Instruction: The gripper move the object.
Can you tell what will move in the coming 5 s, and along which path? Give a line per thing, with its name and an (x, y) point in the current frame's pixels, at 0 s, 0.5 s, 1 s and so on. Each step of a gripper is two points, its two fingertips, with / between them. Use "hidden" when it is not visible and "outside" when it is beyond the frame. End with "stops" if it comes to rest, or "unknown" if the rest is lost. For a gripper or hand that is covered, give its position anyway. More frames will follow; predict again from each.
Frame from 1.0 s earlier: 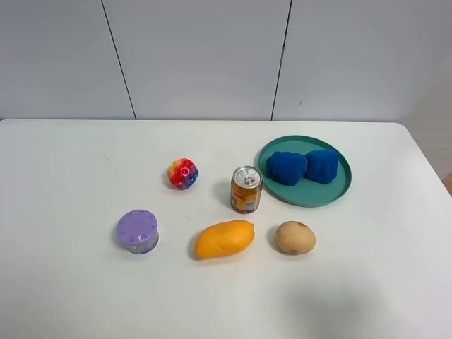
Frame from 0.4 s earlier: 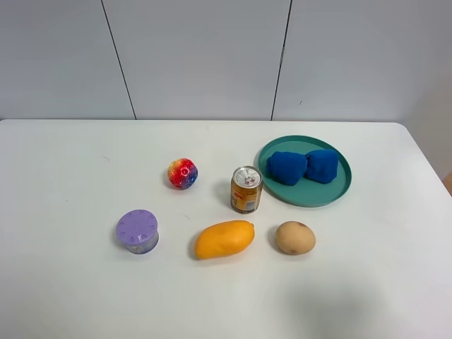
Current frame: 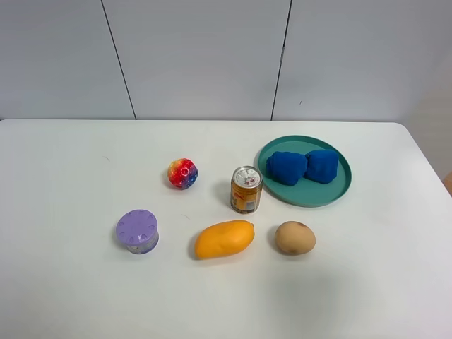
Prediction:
tan potato: (295, 238) (295, 238) (295, 238) (295, 238) (296, 237) (292, 207) (232, 159) (145, 117) (120, 159) (126, 180) (126, 184)
black robot gripper: outside (378, 205)/(373, 192) (317, 225)/(313, 213) (302, 244)/(296, 224) (291, 251)/(297, 229) (282, 223)/(297, 198) (217, 171)/(238, 151) (123, 122)/(152, 111) (105, 178)/(129, 155) (112, 199)/(133, 176) (114, 205)/(133, 179)

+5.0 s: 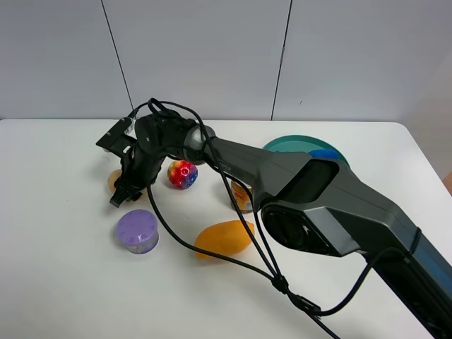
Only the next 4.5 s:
black robot gripper: (114, 205)/(133, 179) (81, 108)/(73, 76) outside outside outside outside outside outside outside outside

